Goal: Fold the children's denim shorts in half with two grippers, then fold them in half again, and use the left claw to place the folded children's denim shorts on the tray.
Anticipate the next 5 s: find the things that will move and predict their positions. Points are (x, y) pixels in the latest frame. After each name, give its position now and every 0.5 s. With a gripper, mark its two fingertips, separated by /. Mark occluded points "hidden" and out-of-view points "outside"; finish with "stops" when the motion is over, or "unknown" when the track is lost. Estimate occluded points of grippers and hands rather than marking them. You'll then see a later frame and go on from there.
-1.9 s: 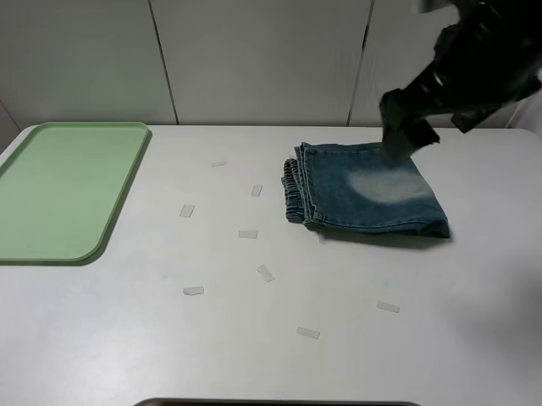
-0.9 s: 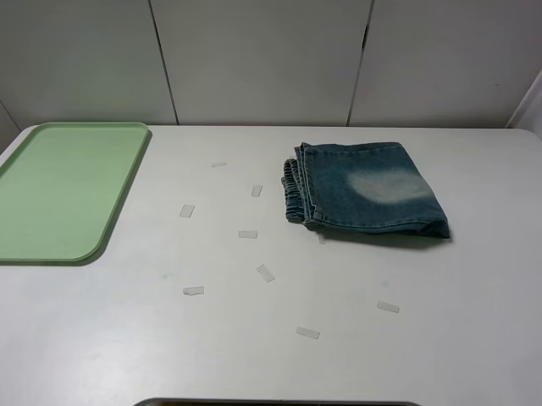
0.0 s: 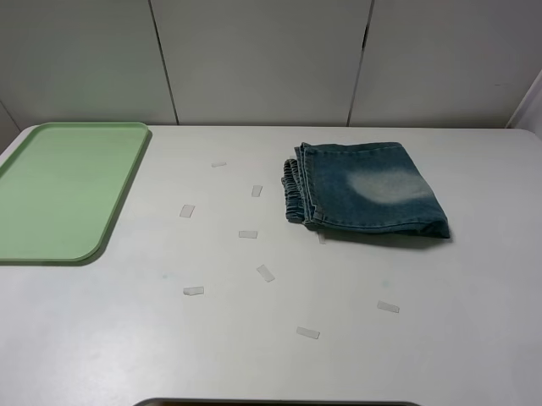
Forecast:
left gripper: outside outside outside outside outside outside (91, 99)/(28, 128) (186, 130)/(126, 147) (247, 157)/(186, 166) (307, 184)/(243, 184) (329, 195)/(267, 194)

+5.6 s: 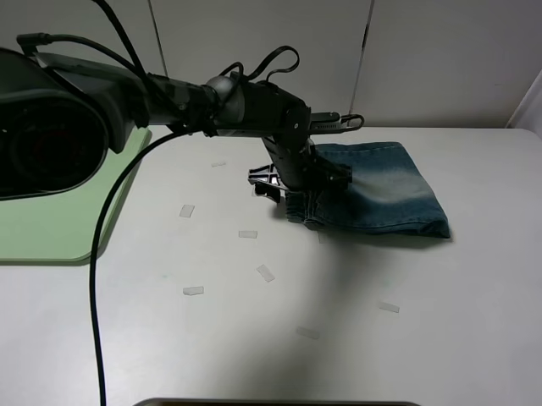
folded denim shorts: (364, 189) (366, 189) (367, 188) (337, 188) (275, 179) (214, 171) (155, 165) (111, 159) (92, 153) (74, 147) (69, 149)
left gripper: (338, 200)/(279, 202) (319, 200)/(299, 201) (315, 197)/(305, 197) (285, 176)/(277, 176) (236, 145)/(228, 145) (176, 134)/(168, 134) (113, 129)/(106, 129) (66, 125)/(58, 125) (45, 123)/(37, 123) (24, 120)/(16, 120) (22, 123)/(14, 123)

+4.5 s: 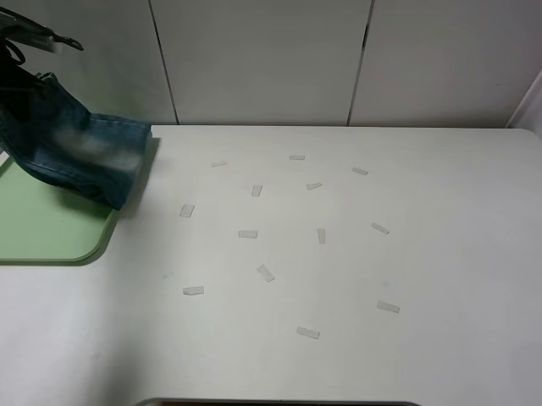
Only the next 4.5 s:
folded denim shorts: (73, 147) (69, 150) (68, 151) (65, 159) (64, 163) stops
left gripper: (23, 120)/(15, 120) (22, 123)/(14, 123) (25, 124)/(10, 125) (39, 126)/(4, 128) (33, 116)/(0, 120) outside outside outside outside outside

